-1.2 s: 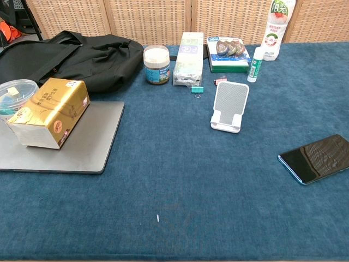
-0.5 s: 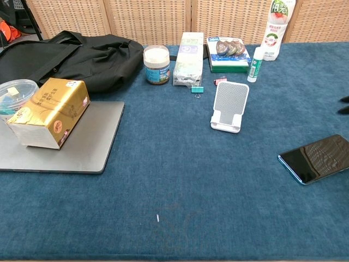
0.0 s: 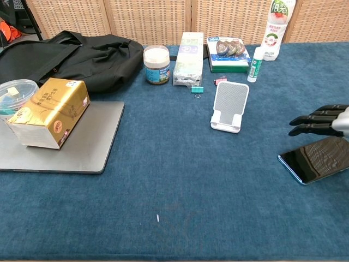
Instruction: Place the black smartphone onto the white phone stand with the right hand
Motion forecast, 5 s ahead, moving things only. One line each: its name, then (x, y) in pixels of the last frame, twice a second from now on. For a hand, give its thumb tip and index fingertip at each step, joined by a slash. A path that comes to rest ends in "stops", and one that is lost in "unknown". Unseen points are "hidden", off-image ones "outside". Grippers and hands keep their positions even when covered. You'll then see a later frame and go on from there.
black smartphone: (320, 159) (320, 159) (321, 160) (318, 141) (279, 83) (230, 49) (218, 52) (227, 64) (233, 76) (236, 82) (239, 82)
right robot hand: (348, 177)/(288, 134) (340, 189)/(280, 145) (330, 186)/(282, 151) (324, 165)/(280, 134) (285, 108)/(236, 84) (245, 65)/(201, 50) (237, 67)/(200, 51) (245, 81)/(210, 64) (250, 92)/(217, 75) (252, 98)/(220, 81) (255, 99)/(223, 82)

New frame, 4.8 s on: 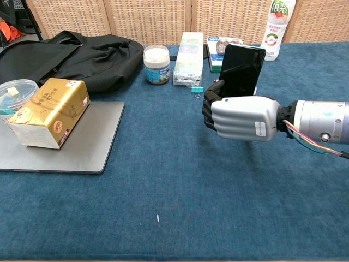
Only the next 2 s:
right robot hand: (255, 99)/(223, 82) (256, 99)/(224, 82) (256, 101)/(226, 85) (258, 100)/(203, 83) (263, 85)/(202, 67)

